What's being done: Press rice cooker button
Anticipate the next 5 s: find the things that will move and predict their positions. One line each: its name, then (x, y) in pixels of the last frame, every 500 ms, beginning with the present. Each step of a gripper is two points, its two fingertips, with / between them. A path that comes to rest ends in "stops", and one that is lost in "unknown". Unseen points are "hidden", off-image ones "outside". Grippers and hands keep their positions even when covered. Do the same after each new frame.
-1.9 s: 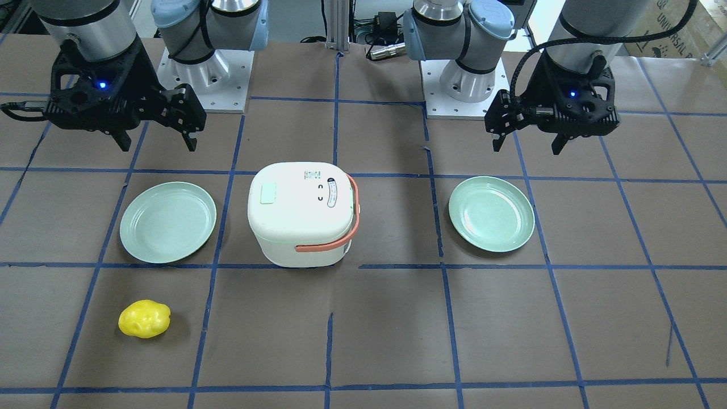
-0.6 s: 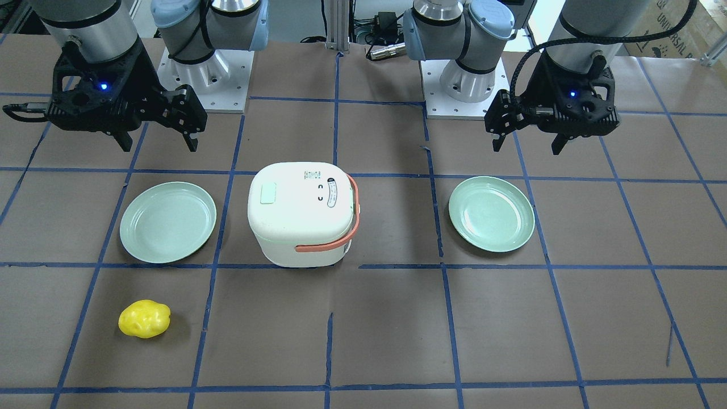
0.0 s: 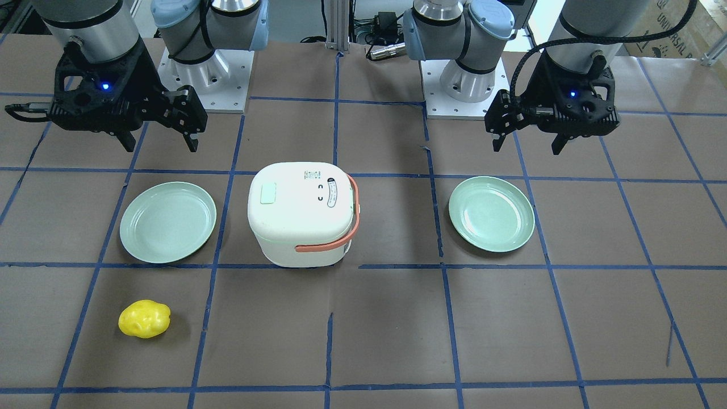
robot's right gripper: (193, 148)/(134, 147) (185, 151)/(149, 150) (180, 147)/(180, 147) (211, 148)/(211, 148) (252, 171)/(252, 171) (256, 178)/(256, 178) (259, 184)/(259, 184) (262, 191)/(262, 191) (264, 200)/(264, 200) stops

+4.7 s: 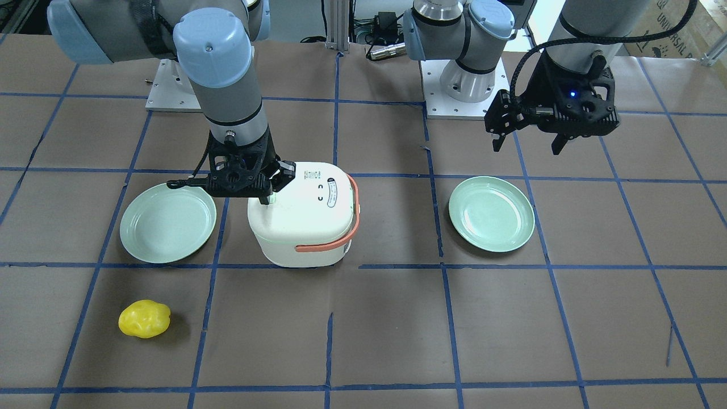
robot's right gripper: (264, 201)/(264, 201) (264, 200)/(264, 200) (264, 200)/(264, 200) (264, 200)/(264, 200) (265, 200)/(265, 200) (265, 199)/(265, 199) (265, 200)/(265, 200) (265, 200)/(265, 200) (261, 197)/(261, 197) (241, 185)/(241, 185) (198, 178)/(198, 178)

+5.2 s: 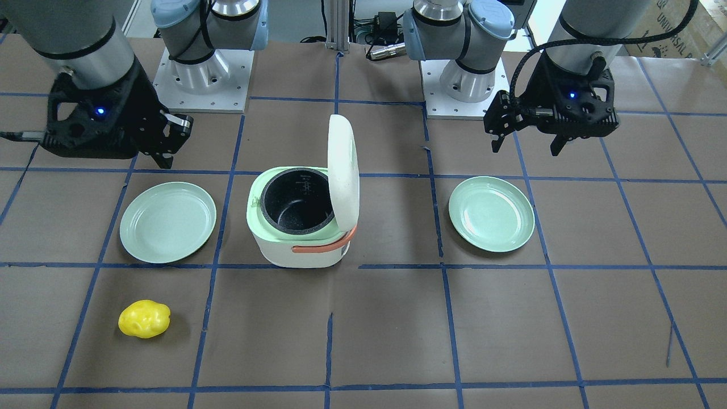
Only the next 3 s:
robot's right gripper: (171, 166)/(170, 166) (165, 128)/(134, 126) (177, 134)/(114, 130) stops

